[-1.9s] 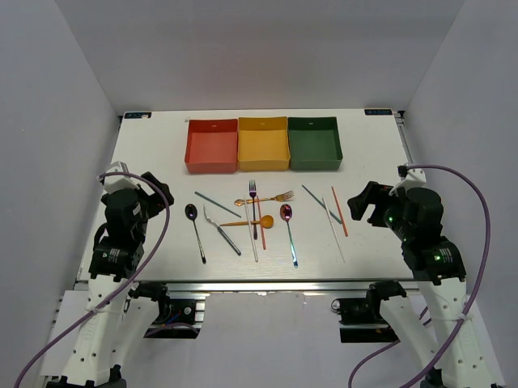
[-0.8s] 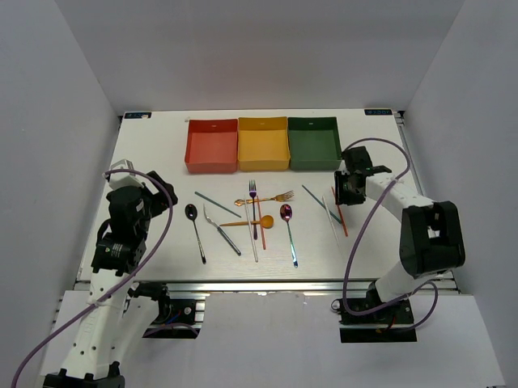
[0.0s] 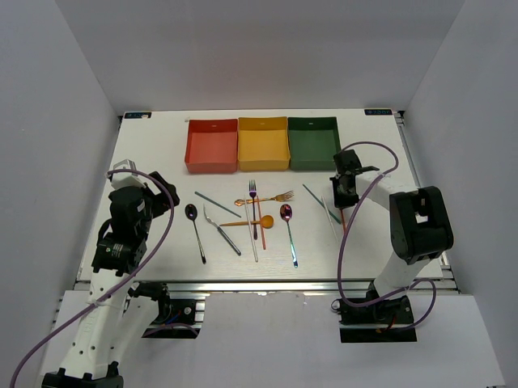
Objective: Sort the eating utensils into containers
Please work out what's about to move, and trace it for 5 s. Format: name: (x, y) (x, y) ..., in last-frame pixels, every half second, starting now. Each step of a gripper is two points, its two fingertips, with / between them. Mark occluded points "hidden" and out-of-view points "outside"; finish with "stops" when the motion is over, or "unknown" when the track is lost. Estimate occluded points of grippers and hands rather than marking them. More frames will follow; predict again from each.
orange chopstick: (342, 211) (346, 199) (316, 137) (310, 142) (307, 144) stops
white chopstick: (333, 230) (333, 230) (333, 230) (333, 230) (333, 230) (333, 230) (333, 230) (328, 230) (309, 216) (300, 189) (301, 166)
robot's right gripper: (342, 207)/(342, 207) (346, 195)/(346, 195) (319, 133)/(319, 133) (315, 127)/(316, 129) (314, 128)/(324, 135) (324, 207)/(335, 206) (327, 219)/(334, 218) (328, 220)/(328, 220) (304, 205)/(304, 205) (298, 179)/(298, 179) (299, 164)/(299, 164)

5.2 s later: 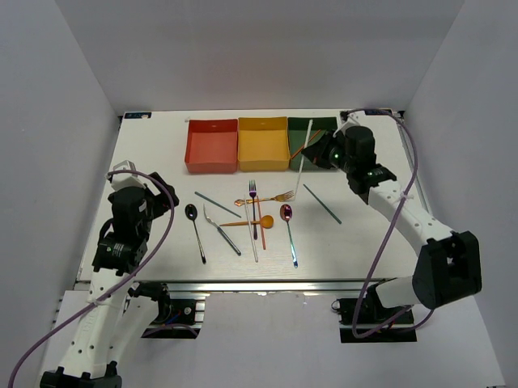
white chopstick: (303, 160) (316, 134) (315, 146) stops
green chopstick: (322, 204) (322, 204) (322, 204) (322, 204) (322, 204) (315, 204) (300, 190) (307, 143) (317, 147) (321, 148) (321, 148)
robot's right gripper: (305, 150)/(305, 150) (325, 125)/(325, 125) (319, 122)/(328, 131) (312, 163)/(326, 162) (315, 203)/(326, 199) (318, 207)/(318, 207) (296, 180)/(296, 180) (307, 140)/(307, 140) (316, 134)/(318, 138) (310, 125)/(329, 137) (255, 187)/(271, 185)

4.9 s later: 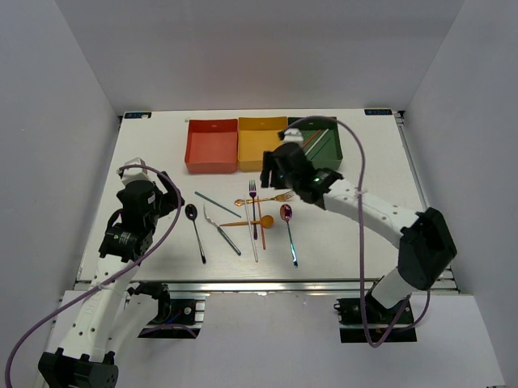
white chopstick: (251, 230) (251, 230) (251, 230) (252, 229) (257, 212) (303, 155) (318, 137) (319, 142) hidden (320, 145) (320, 145)
robot's right gripper: (262, 177)/(280, 176) (243, 213)/(253, 210) (246, 214)/(251, 213) (247, 216)/(248, 216) (250, 195)/(251, 195) (319, 130)/(319, 131) (321, 129)/(321, 130) (320, 118)/(326, 128) (276, 138)/(290, 140) (260, 199)/(270, 197) (262, 209)/(268, 207)

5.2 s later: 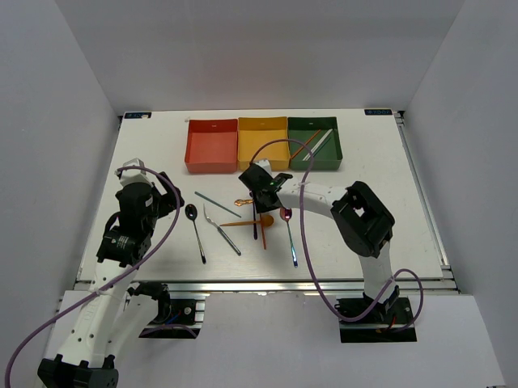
orange chopstick: (261, 222) (261, 222) (262, 222) (266, 203) (290, 160) (314, 136) stops
green chopstick: (218, 205) (218, 205) (218, 205) (218, 205) (218, 205) (218, 205) (218, 205) (218, 205) (218, 205) (218, 205) (229, 188)
robot's right gripper: (262, 208)/(268, 206) (258, 208)/(264, 206) (259, 211)/(261, 211) (259, 207)/(259, 207) (309, 132)/(309, 132) (326, 122)/(326, 122) (321, 120)/(330, 130) (216, 169)/(232, 159) (212, 210)/(222, 196) (213, 204)/(217, 199) (214, 197)/(214, 197)

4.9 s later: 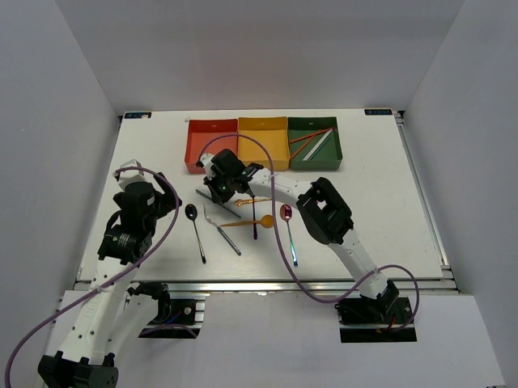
green chopstick: (218, 204) (282, 124) (315, 133) (316, 145) hidden (316, 145) stops
iridescent metal spoon: (290, 234) (290, 234) (290, 234) (290, 234) (290, 234) (290, 234) (289, 235) (285, 238) (275, 183) (272, 129) (263, 136)
robot's right gripper: (215, 199)/(215, 199) (288, 114)/(288, 114) (320, 128)/(320, 128) (316, 125)/(325, 137) (276, 158)/(300, 161) (282, 218)/(296, 216) (286, 226)/(287, 225) (284, 232)/(284, 232) (275, 167)/(275, 167) (275, 120)/(275, 120) (261, 117)/(271, 127)

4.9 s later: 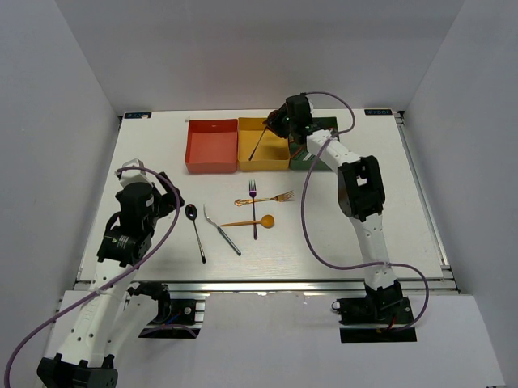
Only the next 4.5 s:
black spoon: (196, 233) (196, 233) (196, 233) (196, 233) (196, 233) (196, 233) (191, 236) (228, 138) (260, 129) (267, 143)
robot's left gripper: (151, 201)/(177, 190) (151, 200)/(177, 189) (151, 200)/(177, 189) (189, 205)/(214, 198) (185, 234)/(204, 225) (187, 235)/(199, 229) (189, 233)/(189, 233) (226, 131)/(226, 131) (266, 123)/(266, 123) (255, 117)/(274, 130)
robot's right gripper: (265, 121)/(270, 126) (257, 118)/(277, 128) (243, 196)/(268, 194) (292, 206)/(318, 206) (295, 221)/(321, 218) (292, 221)/(316, 217) (291, 219)/(315, 215) (314, 204)/(338, 204) (314, 211)/(339, 208) (314, 214)/(338, 211)

